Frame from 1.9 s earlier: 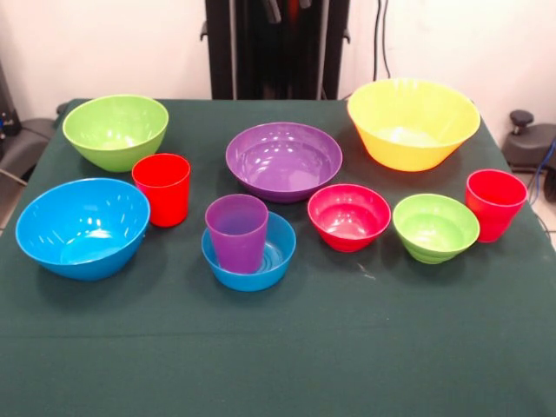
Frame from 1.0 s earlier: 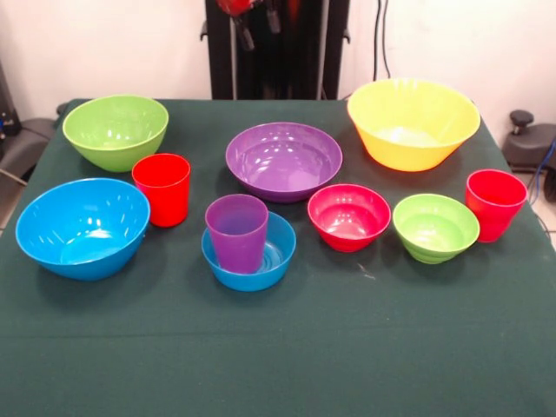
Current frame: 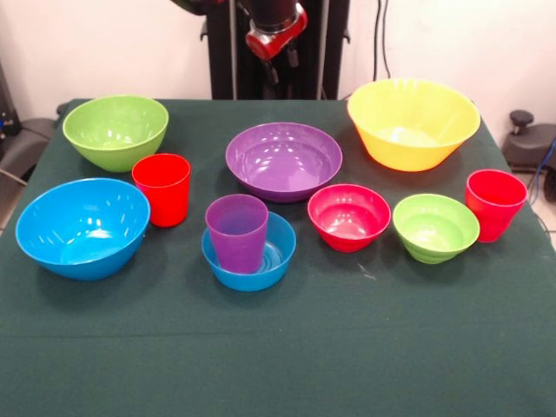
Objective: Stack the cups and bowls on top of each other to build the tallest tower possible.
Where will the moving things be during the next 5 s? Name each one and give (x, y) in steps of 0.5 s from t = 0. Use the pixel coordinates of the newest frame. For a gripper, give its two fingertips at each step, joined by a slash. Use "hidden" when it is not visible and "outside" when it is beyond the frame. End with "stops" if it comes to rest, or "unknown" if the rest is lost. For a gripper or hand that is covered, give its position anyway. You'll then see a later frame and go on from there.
large yellow bowl: (414, 124) (414, 124) (414, 124) (414, 124) (414, 124) (414, 124) (414, 124) (414, 124) (416, 125) (411, 106) (407, 101)
gripper: (297, 65)/(282, 79) (278, 74)/(260, 84) (257, 82)/(236, 86) (272, 81)/(251, 82) (301, 75)/(279, 75) (321, 72)/(298, 71) (342, 72)/(318, 70) (366, 86)/(342, 86) (383, 106)/(359, 109) (378, 114)/(355, 117) (373, 115)/(350, 118)

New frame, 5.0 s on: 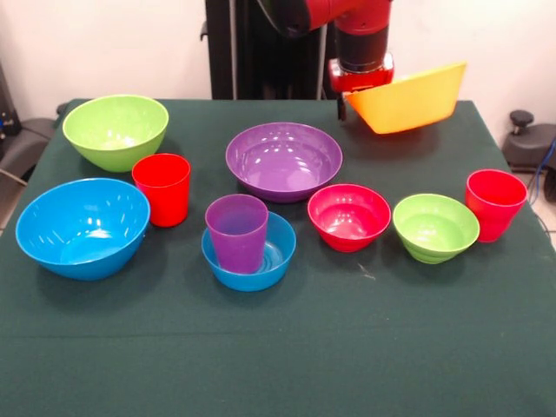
large yellow bowl: (407, 101) (404, 103) (410, 99) (411, 99) (412, 99) (413, 99) (416, 99) stops
gripper: (373, 115)/(350, 118) (370, 117)/(347, 120) (372, 120)/(348, 122) (384, 122)/(360, 125) (393, 122)/(369, 127) (396, 123)/(372, 127) (401, 122)/(377, 127) (408, 122)/(384, 127) (400, 117)/(375, 122) stops

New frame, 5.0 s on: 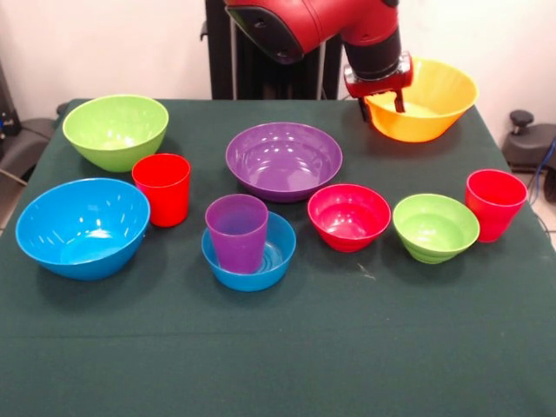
gripper: (401, 113)/(377, 118) (399, 113)/(375, 118) (390, 115)/(366, 120) (384, 114)/(361, 121) (382, 108)/(360, 116) stops

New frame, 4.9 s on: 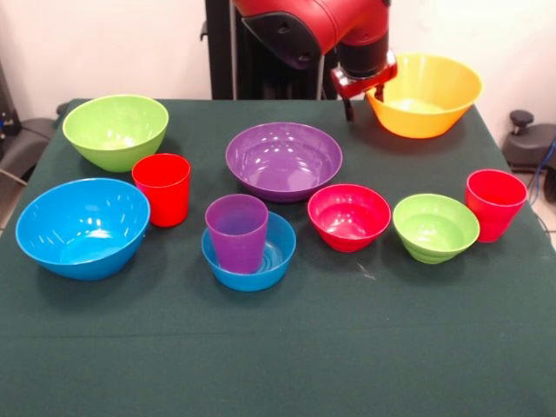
large yellow bowl: (422, 96) (422, 96) (418, 95) (417, 95) (419, 96) (419, 95) (410, 88) (392, 73) (391, 67) (384, 65) (370, 71)
gripper: (380, 108)/(359, 117) (380, 109)/(359, 119) (382, 110)/(361, 119) (376, 111)/(376, 111) (376, 111)/(376, 111) (381, 108)/(381, 108) (362, 91)/(362, 91) (342, 78)/(342, 78) (340, 76)/(340, 76) (332, 82)/(332, 82) (320, 99)/(320, 99)

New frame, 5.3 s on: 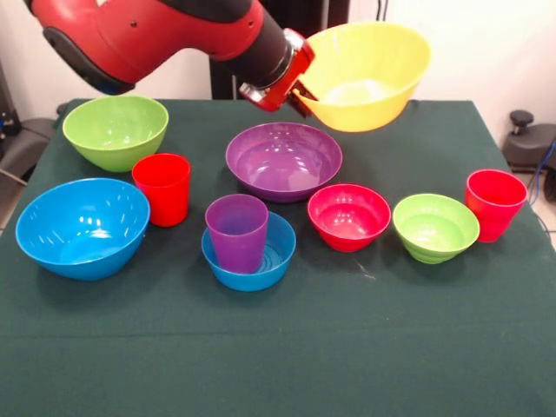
large yellow bowl: (361, 76) (327, 89) (280, 116) (240, 117) (221, 111) (214, 119) (237, 130) (255, 136) (259, 145) (252, 153) (241, 143)
purple cup: (237, 233) (237, 233) (237, 233) (237, 233) (237, 233) (237, 233) (237, 233) (237, 233) (236, 235) (234, 240) (234, 244)
gripper: (317, 106)/(317, 106) (296, 120)/(296, 120) (243, 144)/(243, 144) (198, 143)/(198, 143) (169, 131)/(169, 131) (159, 151)/(159, 151) (189, 161)/(189, 161) (211, 170)/(211, 170) (222, 188)/(222, 188) (215, 198)/(215, 198) (207, 192)/(207, 192)

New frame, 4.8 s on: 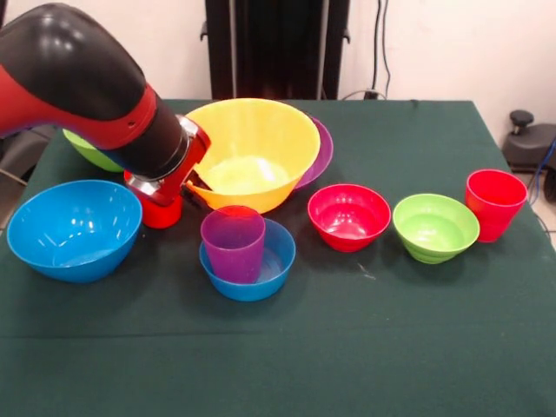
large yellow bowl: (249, 156) (230, 122) (227, 93) (233, 105) (243, 126) (244, 140) (248, 155) (261, 170) (266, 180) (256, 186) (246, 189)
gripper: (213, 200)/(213, 200) (195, 171)/(195, 171) (182, 133)/(182, 133) (183, 151)/(183, 151) (204, 178)/(204, 178) (214, 196)/(214, 196) (215, 210)/(215, 210) (226, 224)/(226, 224) (225, 234)/(225, 234) (212, 239)/(212, 239) (187, 232)/(187, 232)

